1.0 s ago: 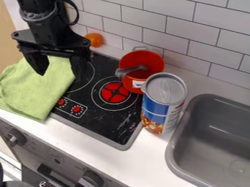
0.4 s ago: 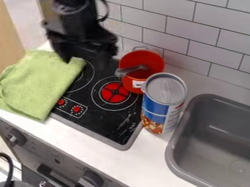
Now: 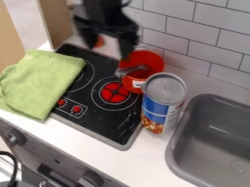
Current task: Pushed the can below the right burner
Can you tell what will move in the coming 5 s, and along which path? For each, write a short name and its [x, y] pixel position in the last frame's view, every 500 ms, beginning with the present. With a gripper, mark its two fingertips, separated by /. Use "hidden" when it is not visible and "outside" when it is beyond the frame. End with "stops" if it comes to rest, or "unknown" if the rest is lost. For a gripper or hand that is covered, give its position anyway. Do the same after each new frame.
blue and white can: [163, 103] [163, 103] [163, 103] [163, 103] [163, 103] [160, 105] [153, 108] [146, 112] [139, 120] [134, 128] [128, 135]
black robot gripper: [91, 48]/[126, 58] [139, 49]/[171, 63] [163, 55]/[194, 69] [167, 65]/[196, 81] [165, 74]/[193, 91] [160, 82]/[186, 100] [152, 89]/[178, 108] [143, 92]/[171, 111] [136, 99]/[164, 119] [131, 106]/[159, 127] [125, 113]/[154, 135]

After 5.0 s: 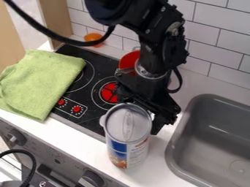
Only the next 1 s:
black robot gripper: [125, 113]/[154, 135] [117, 89]/[148, 105] [109, 65]/[142, 76]

